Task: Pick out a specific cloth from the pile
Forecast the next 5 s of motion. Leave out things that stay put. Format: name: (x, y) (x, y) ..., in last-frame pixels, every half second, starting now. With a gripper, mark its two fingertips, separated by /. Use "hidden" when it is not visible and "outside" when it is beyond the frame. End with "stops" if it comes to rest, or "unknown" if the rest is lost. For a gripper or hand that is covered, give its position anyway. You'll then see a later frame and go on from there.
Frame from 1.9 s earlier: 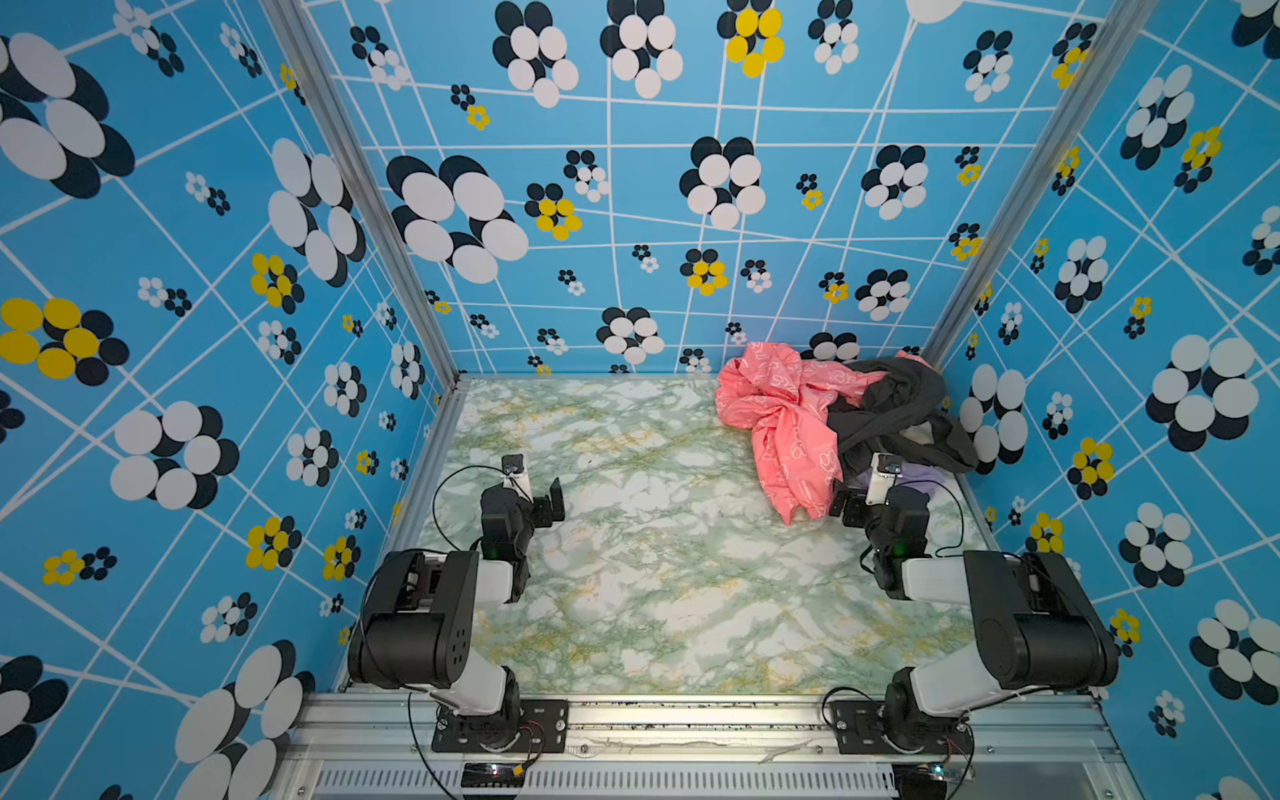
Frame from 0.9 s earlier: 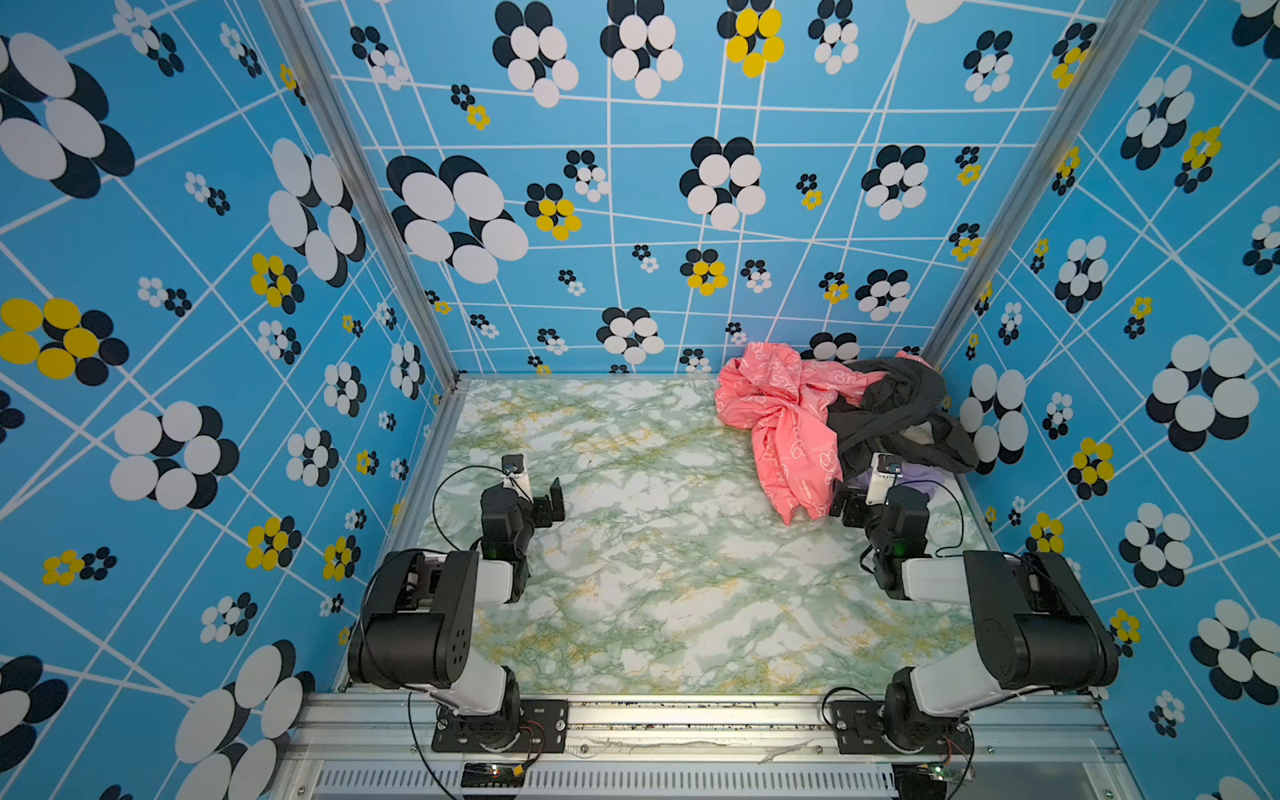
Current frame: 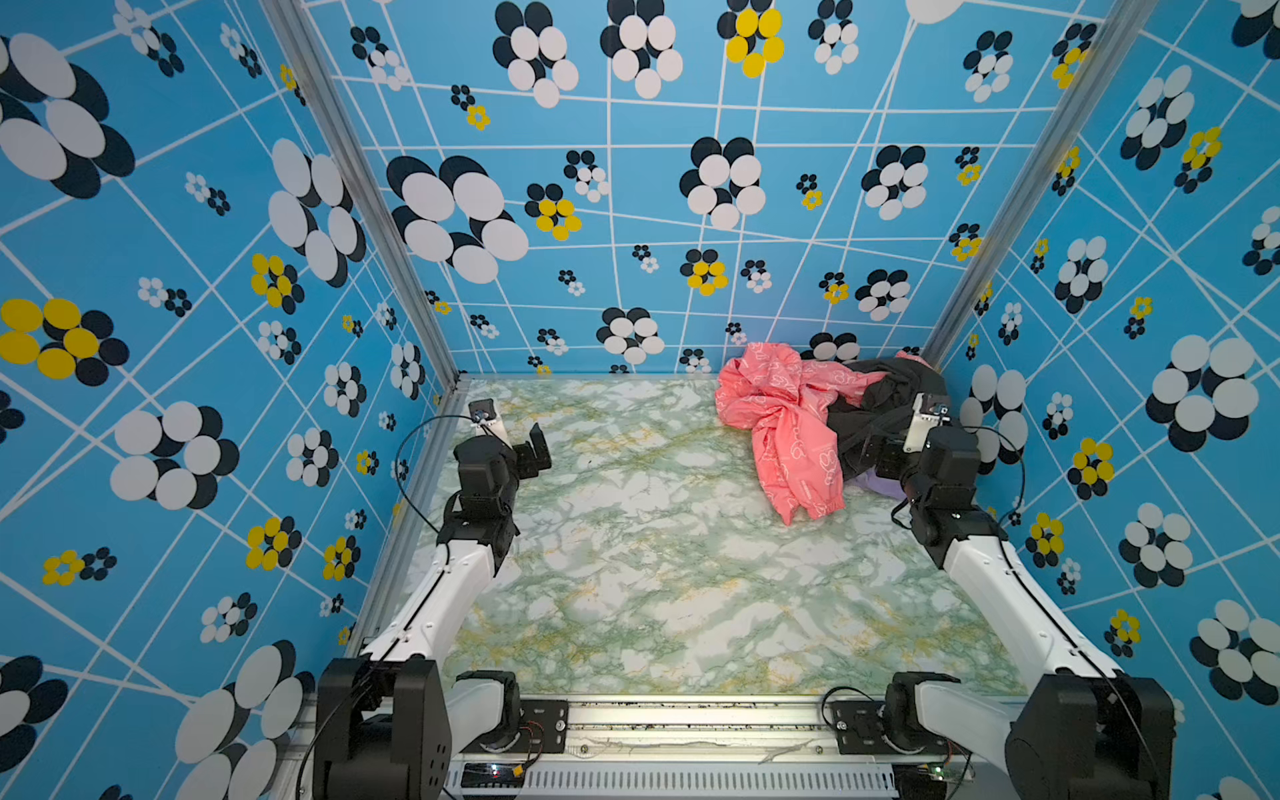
purple cloth: (900, 470) (900, 470) (900, 470) (900, 470) (900, 470) (900, 470) (901, 470) (910, 462) (918, 432) (903, 415) (833, 479)
dark grey trousers: (898, 416) (898, 416) (898, 416) (898, 416) (898, 416) (898, 416) (898, 415) (902, 412) (904, 408) (898, 410) (877, 432)
left gripper: (496, 428)/(538, 424) (512, 428)/(540, 424) (538, 441)/(561, 443) (548, 443)/(571, 447) (550, 440)/(574, 444) (550, 440)/(574, 444) (551, 434)/(575, 438) (556, 430)/(580, 434) stops
right gripper: (876, 438)/(916, 438) (894, 438)/(918, 430) (886, 466)/(912, 458) (877, 477)/(902, 470) (871, 476)/(893, 471) (876, 470)/(888, 466) (888, 454)/(894, 450) (907, 424)/(913, 420) (927, 386)/(933, 382) (889, 350)/(897, 339) (776, 413)/(789, 394)

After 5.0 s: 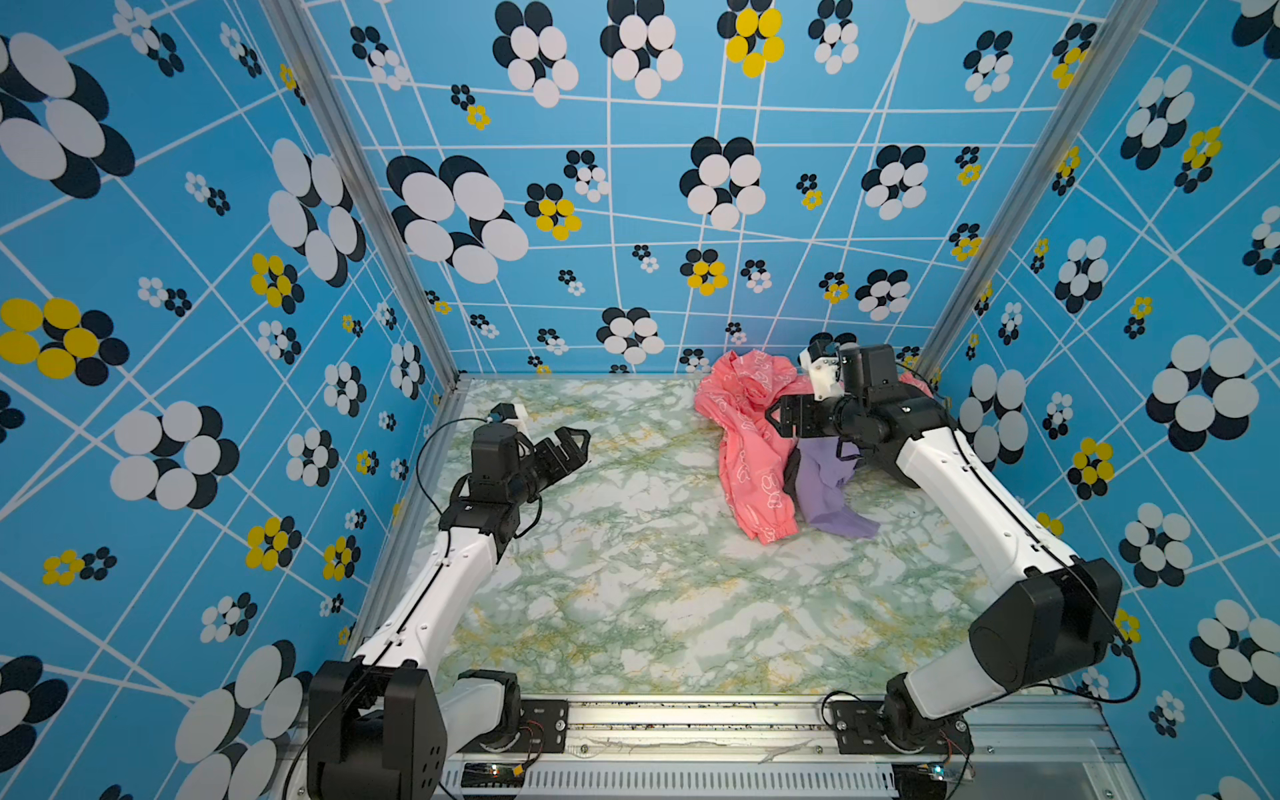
purple cloth: (828, 484) (834, 486) (835, 486) (831, 486) (835, 472) (857, 434) (881, 381) (840, 378) (749, 453) (710, 490) (710, 490)
pink patterned cloth: (770, 432) (770, 432) (770, 432) (770, 432) (769, 433) (761, 435) (744, 452) (729, 459) stops
dark grey trousers: (876, 434) (878, 437) (878, 438) (878, 438) (878, 439) (878, 443) (884, 452) (888, 464) (869, 479) stops
left gripper: (566, 428)/(590, 432) (569, 428)/(593, 432) (573, 427)/(597, 432) (573, 429)/(597, 433) (570, 430)/(596, 434) (572, 432)/(596, 436) (572, 430)/(596, 434) (572, 430)/(596, 434) (572, 429)/(596, 433) (594, 425)/(618, 431) (690, 458)/(704, 468)
right gripper: (768, 418)/(782, 398) (814, 426)/(828, 406) (822, 466)/(839, 445) (817, 471)/(826, 459) (827, 449)/(833, 440) (859, 401)/(867, 392) (895, 333)/(903, 323) (844, 302)/(851, 294) (730, 375)/(744, 357) (721, 403)/(741, 382) (781, 391)/(804, 372)

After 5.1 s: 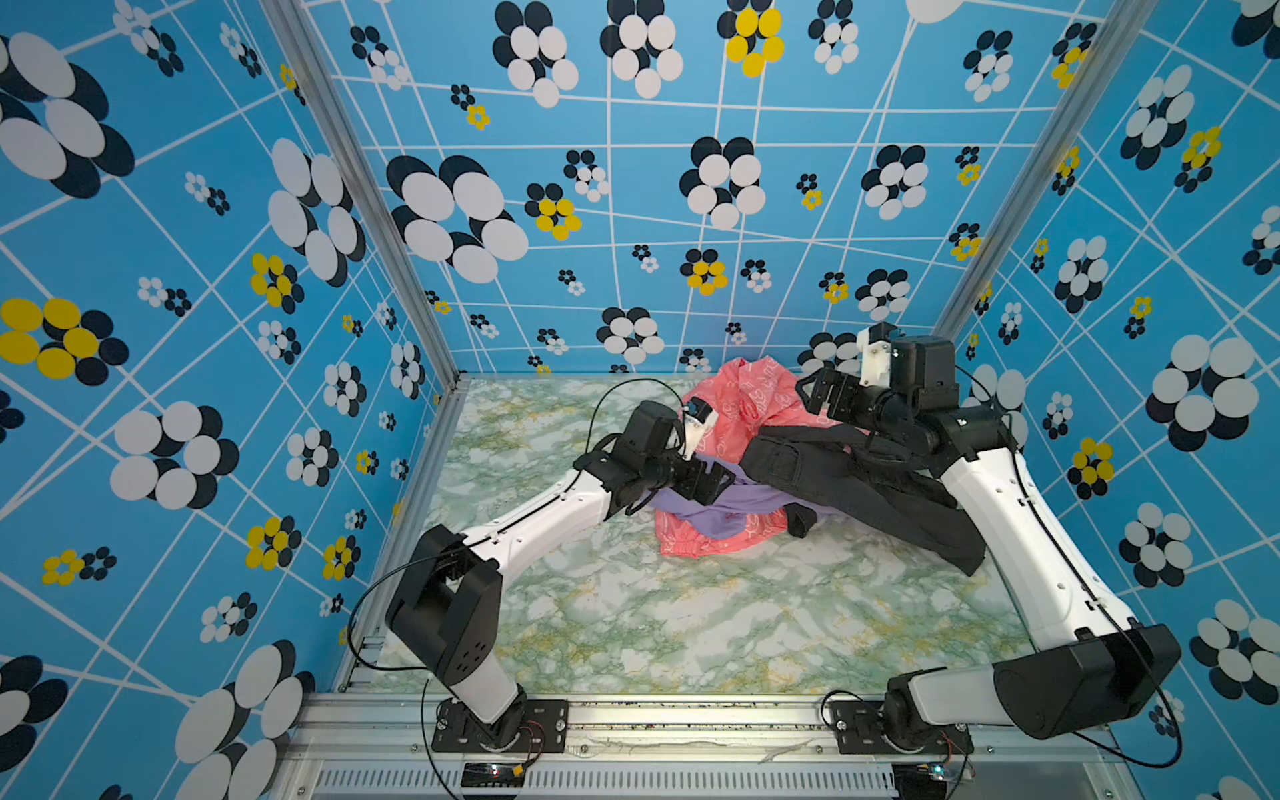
purple cloth: (710, 490) (713, 490) (716, 492) (736, 492) (756, 466) (745, 421) (710, 366) (652, 363) (604, 352) (570, 343) (556, 431)
dark grey trousers: (864, 488) (864, 488) (866, 488) (870, 488) (884, 490) (869, 493) (835, 501) stops
left gripper: (722, 470)/(732, 482) (740, 501)/(753, 511) (742, 491)/(750, 498) (750, 464)/(756, 470) (764, 394)/(770, 400) (742, 327)/(748, 333) (697, 249)/(703, 255) (630, 246)/(636, 252) (572, 254)/(578, 260) (537, 263)/(543, 269) (546, 393)/(552, 400)
right gripper: (796, 388)/(820, 370) (801, 392)/(826, 375) (805, 394)/(831, 378) (820, 394)/(846, 378) (830, 398)/(854, 382) (832, 397)/(856, 380) (830, 394)/(854, 377) (821, 393)/(845, 377) (806, 390)/(831, 372) stops

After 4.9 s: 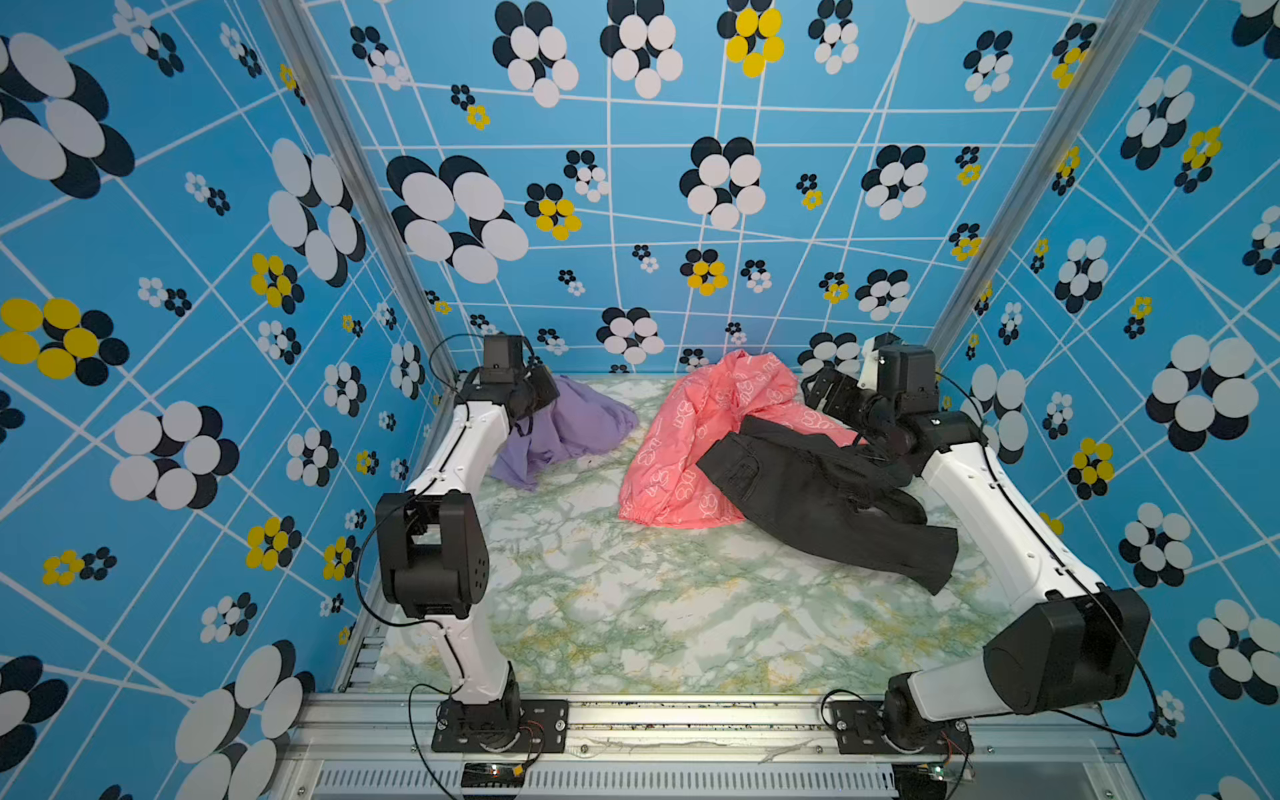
left gripper: (544, 374)/(550, 380) (552, 470)/(560, 480) (556, 460)/(572, 482) (556, 374)/(576, 390) (580, 401)/(600, 417) (589, 415)/(608, 433) (578, 393)/(596, 411) (539, 449)/(566, 449) (514, 488)/(549, 486) stops
right gripper: (802, 386)/(828, 366) (794, 394)/(818, 374) (792, 398)/(816, 380) (792, 398)/(816, 380) (792, 398)/(816, 380) (792, 398)/(816, 380) (797, 407)/(821, 391) (817, 437)/(851, 429) (820, 468)/(860, 464) (820, 476)/(860, 473) (825, 481)/(866, 480)

